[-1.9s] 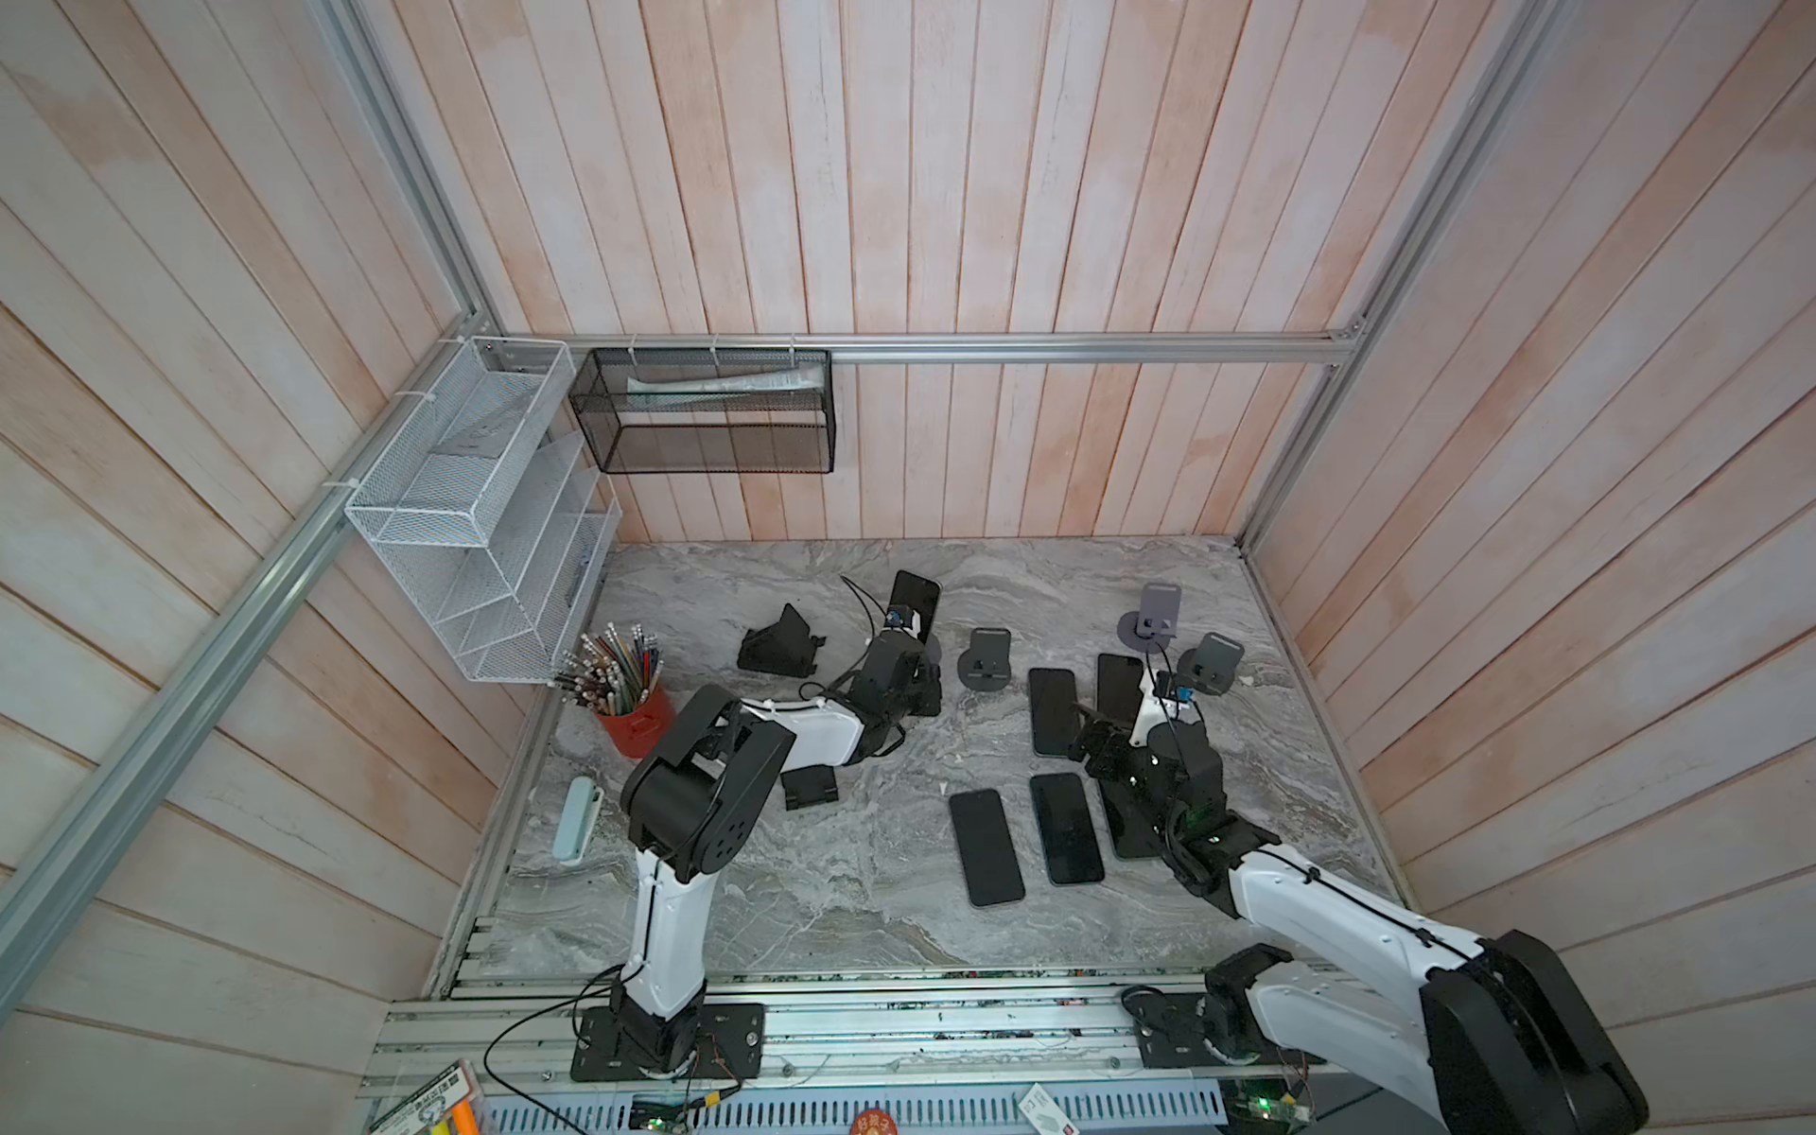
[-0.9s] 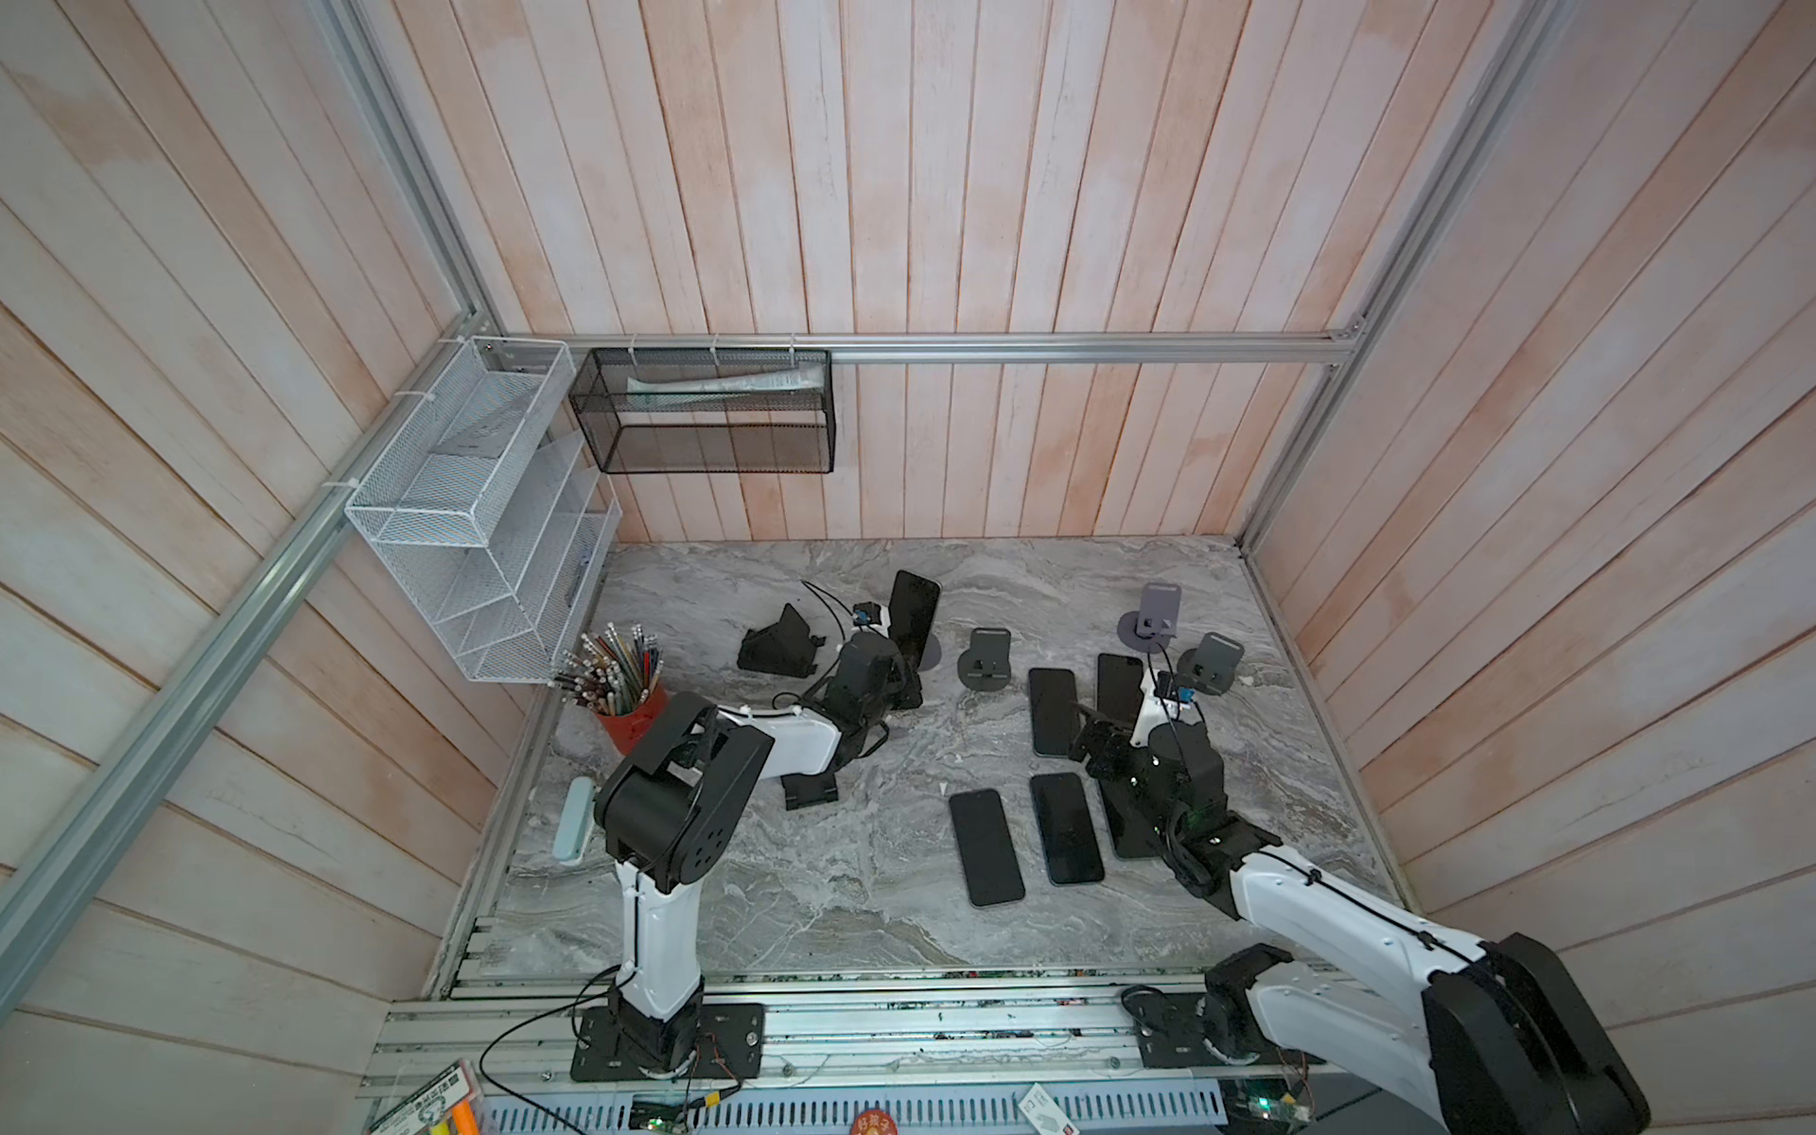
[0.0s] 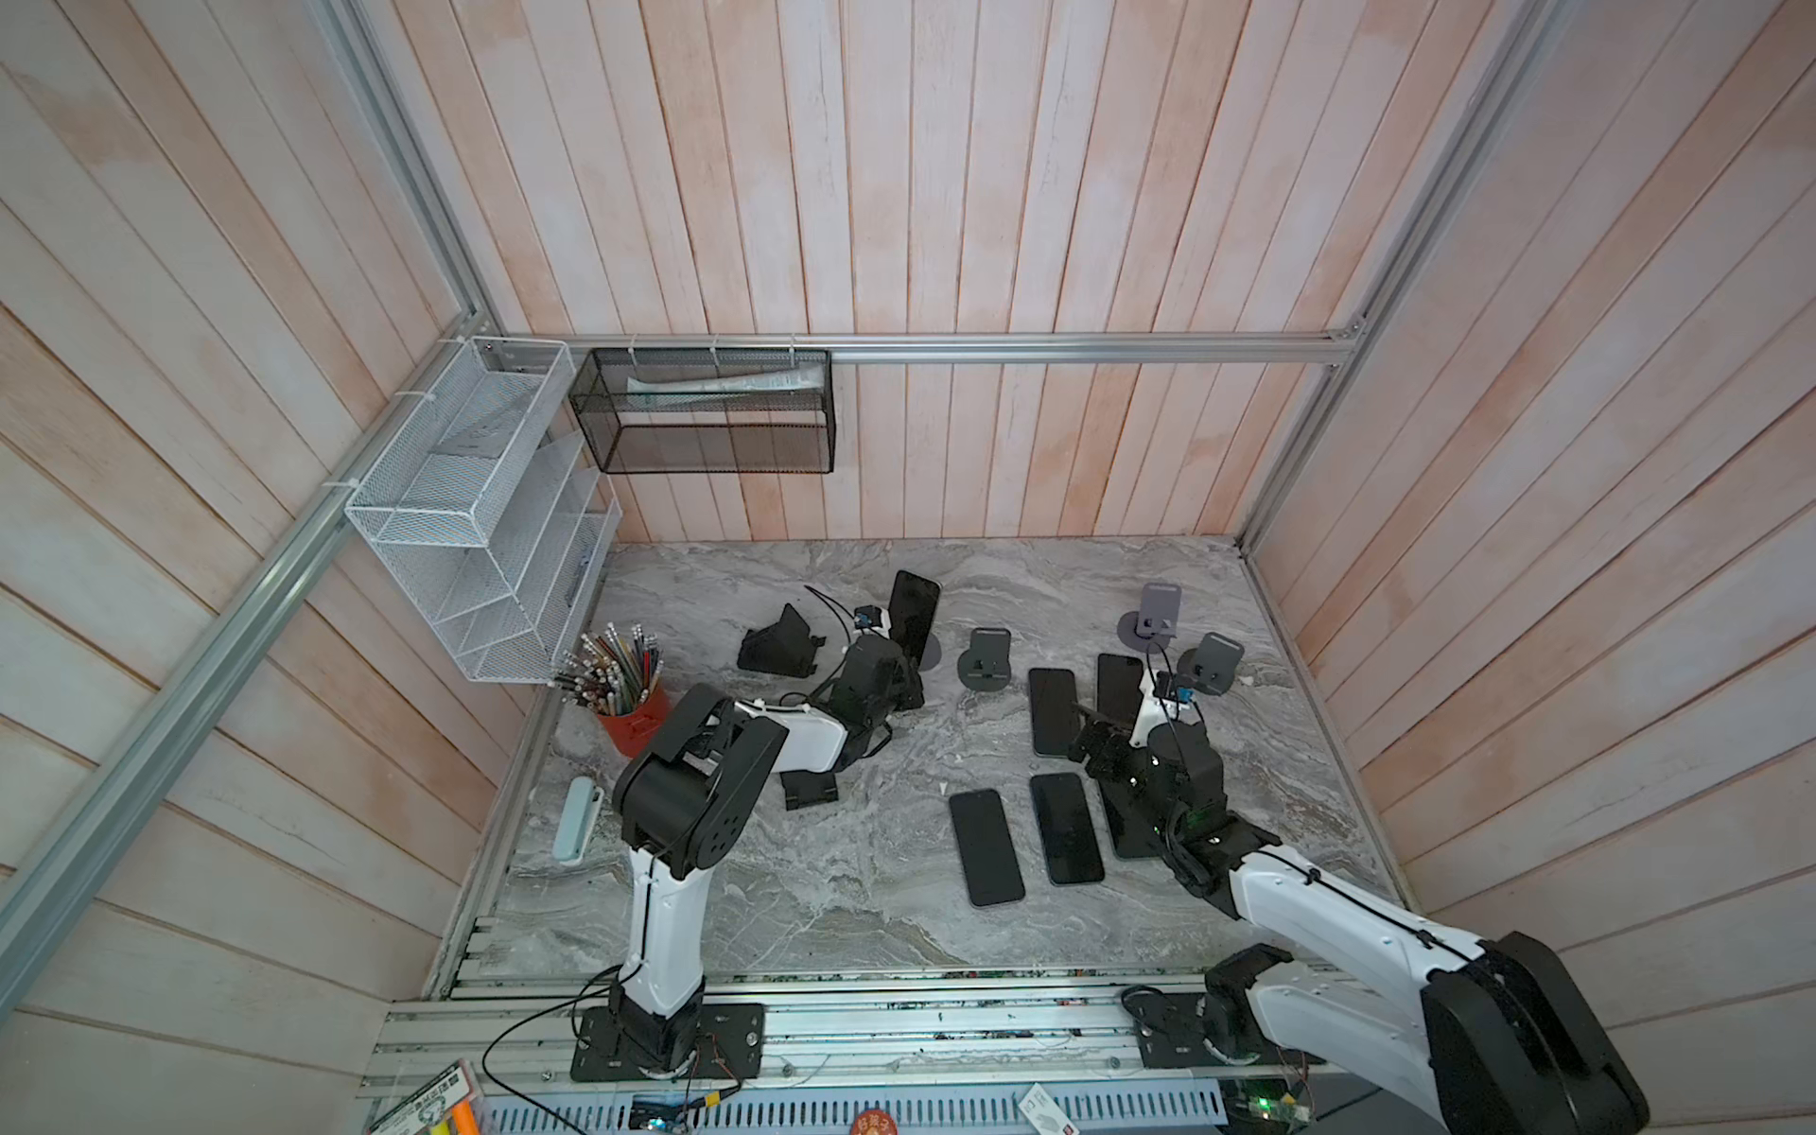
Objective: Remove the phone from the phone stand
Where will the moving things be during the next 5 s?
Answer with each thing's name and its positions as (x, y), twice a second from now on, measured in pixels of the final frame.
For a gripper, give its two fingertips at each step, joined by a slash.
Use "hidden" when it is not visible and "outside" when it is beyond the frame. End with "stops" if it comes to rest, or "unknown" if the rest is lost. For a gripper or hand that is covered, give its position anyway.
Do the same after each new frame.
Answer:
robot's left gripper: (909, 665)/(909, 665) (917, 661)/(917, 661) (924, 662)/(925, 662) (932, 659)/(932, 659) (946, 654)/(947, 654) (894, 550)/(963, 548) (884, 567)/(950, 575) (883, 576)/(948, 584) stops

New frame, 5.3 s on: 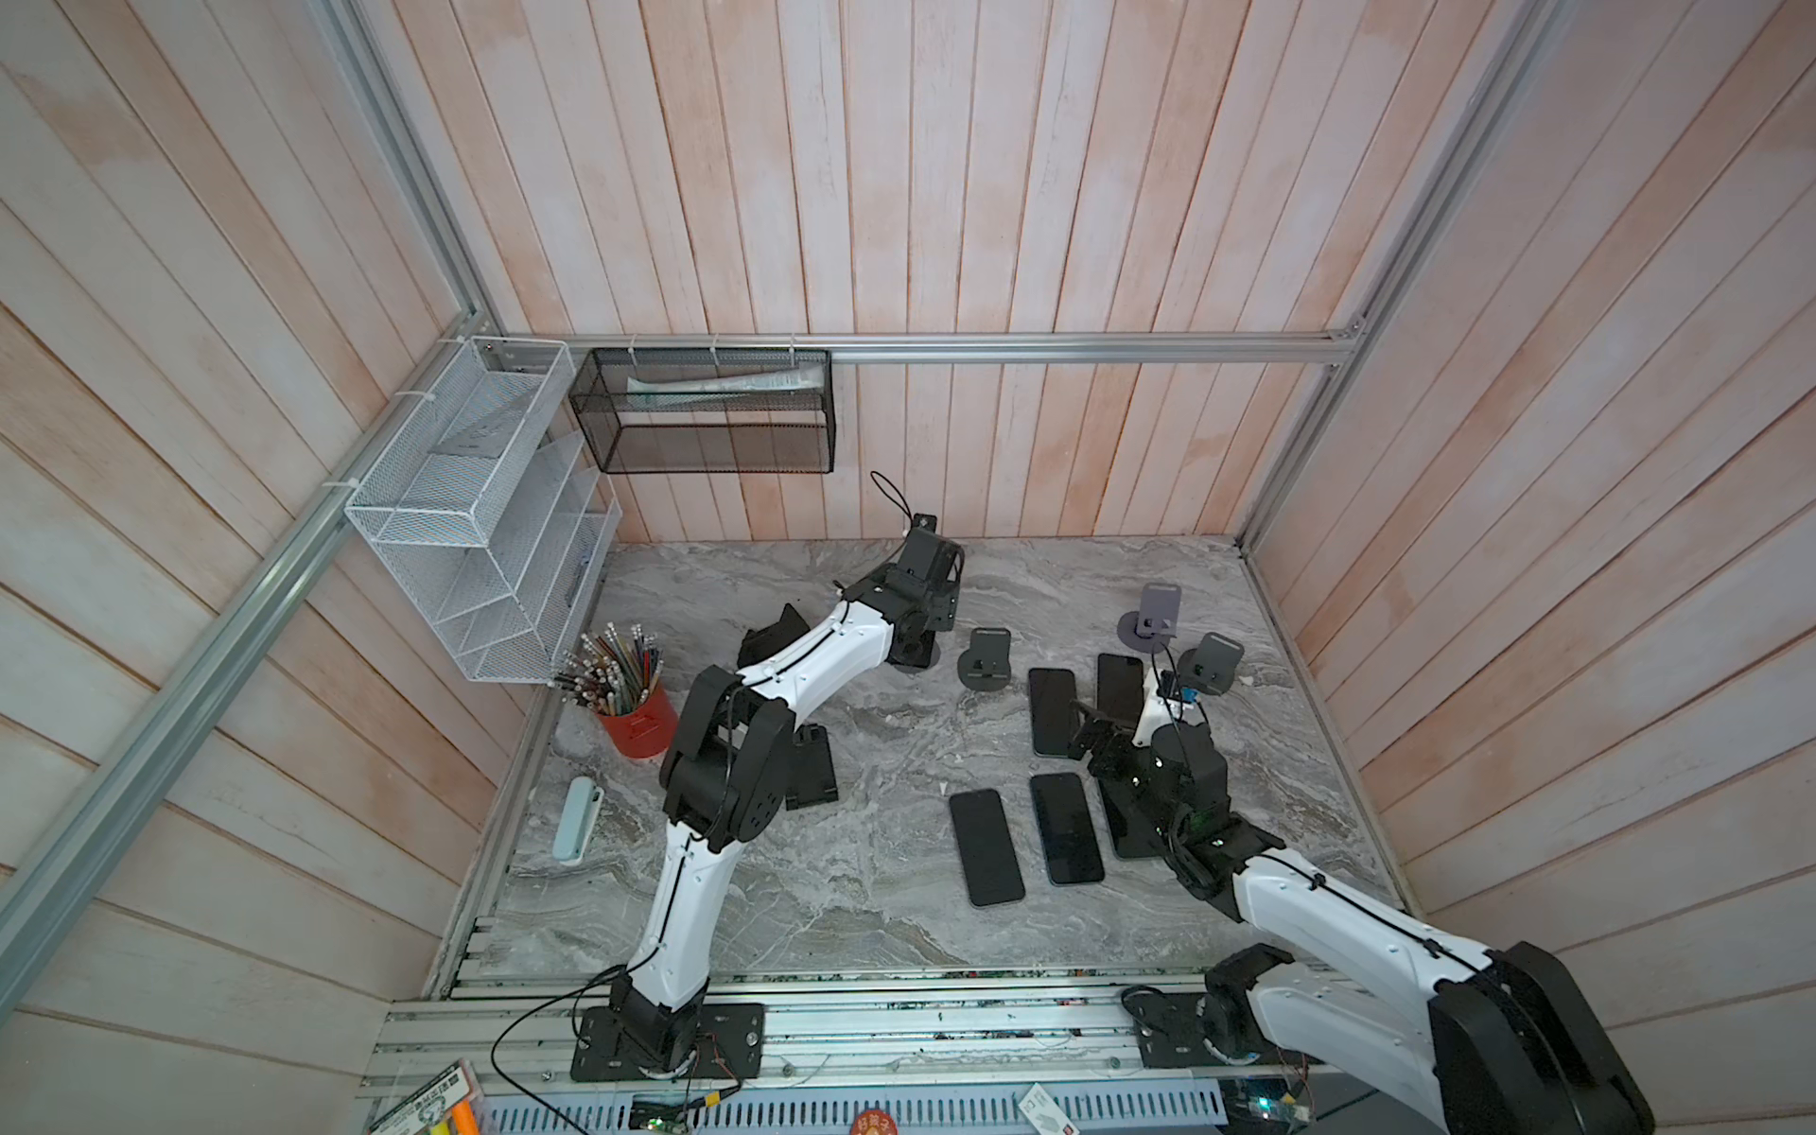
black smartphone: (914, 619) (914, 604) (910, 681) (906, 758) (904, 823) stops
robot's left gripper: (896, 588)/(943, 595) (898, 569)/(946, 578) (900, 606)/(954, 617) (882, 747)/(935, 752) (883, 782)/(935, 785) (881, 797)/(931, 798) (884, 796)/(933, 795) (880, 793)/(947, 792) (898, 695)/(975, 711) (792, 707)/(872, 736) (663, 713)/(739, 705)
robot's right gripper: (1072, 704)/(1130, 717) (1072, 704)/(1130, 717) (1071, 706)/(1129, 719) (1076, 704)/(1134, 718) (1076, 704)/(1134, 718) (1076, 704)/(1134, 718) (1076, 704)/(1134, 718) (1076, 704)/(1134, 718) (1079, 705)/(1138, 720) (1069, 659)/(1132, 666) (1132, 677)/(1205, 682)

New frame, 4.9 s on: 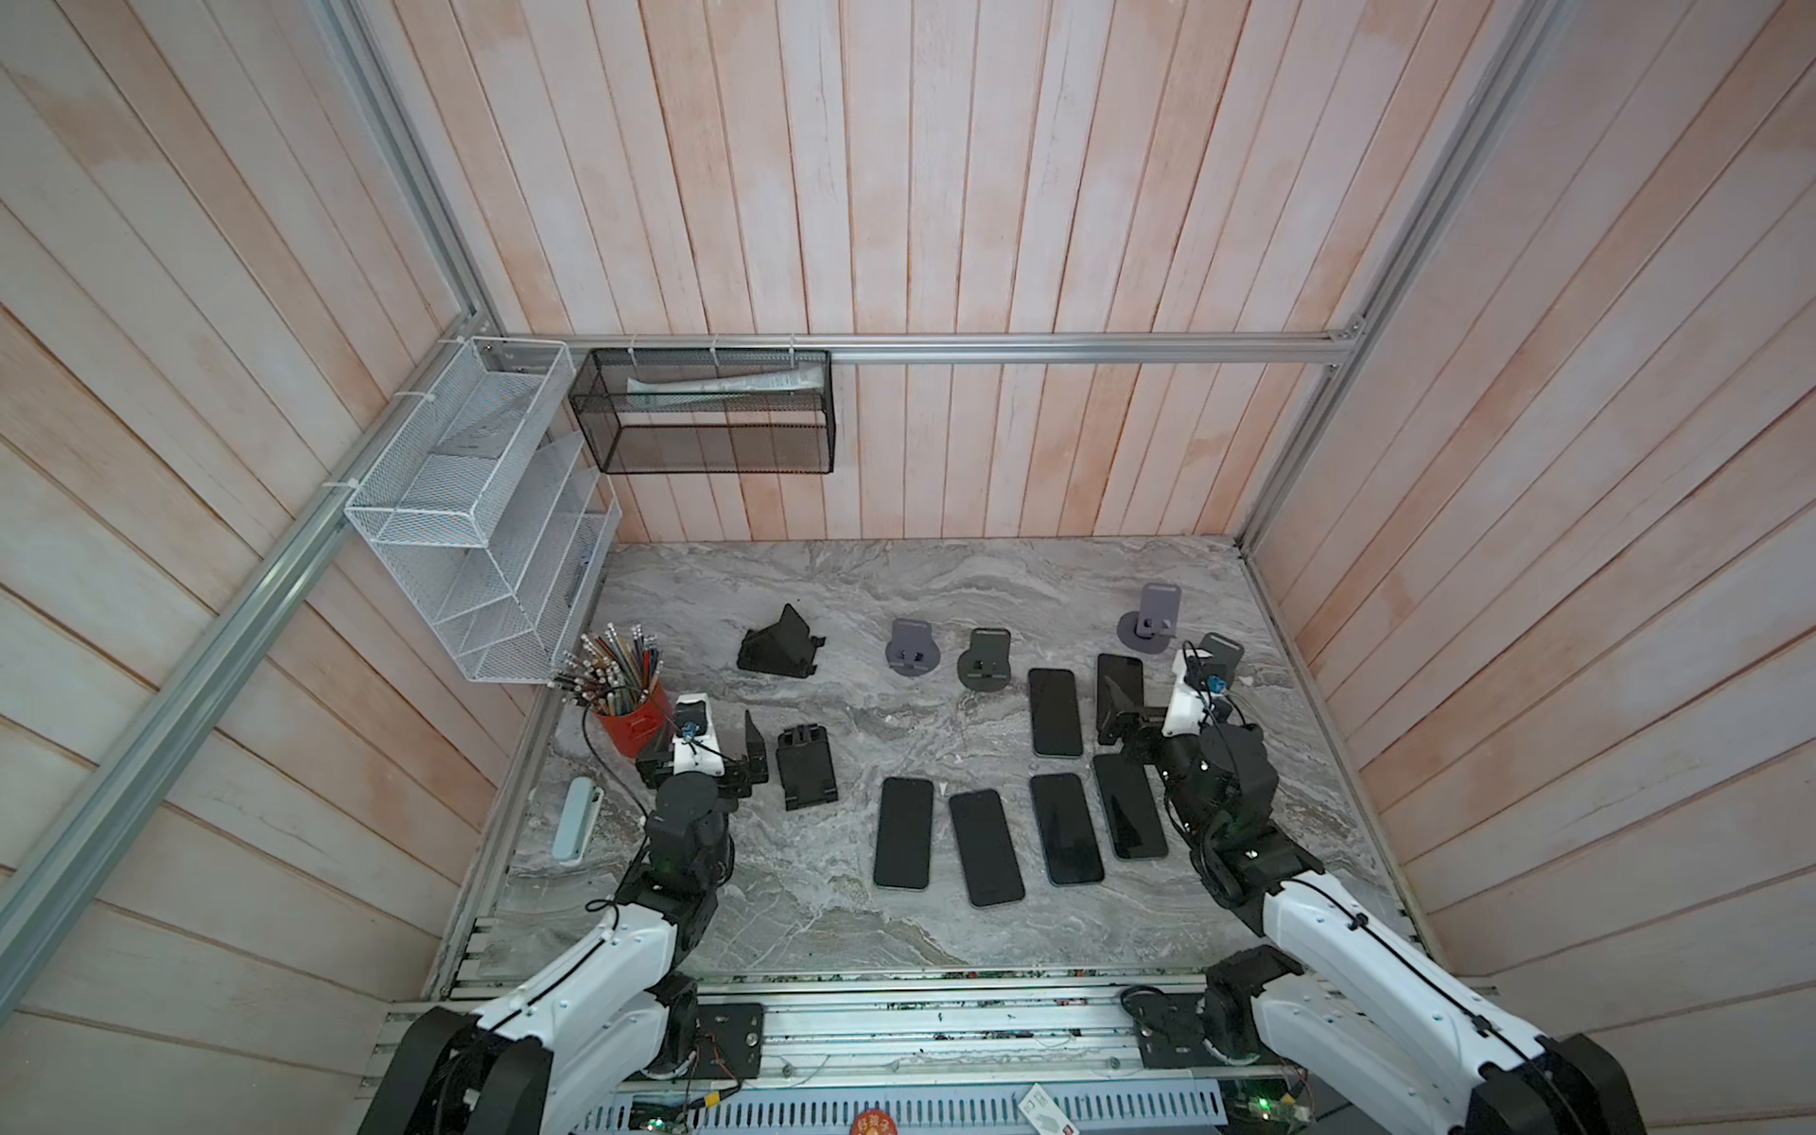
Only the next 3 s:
robot's right gripper: (1106, 680)/(1176, 682) (1161, 676)/(1235, 684) (1158, 693)/(1231, 697) (1153, 703)/(1223, 705) (1138, 697)/(1205, 693) (1151, 685)/(1219, 688) (1151, 686)/(1218, 689)

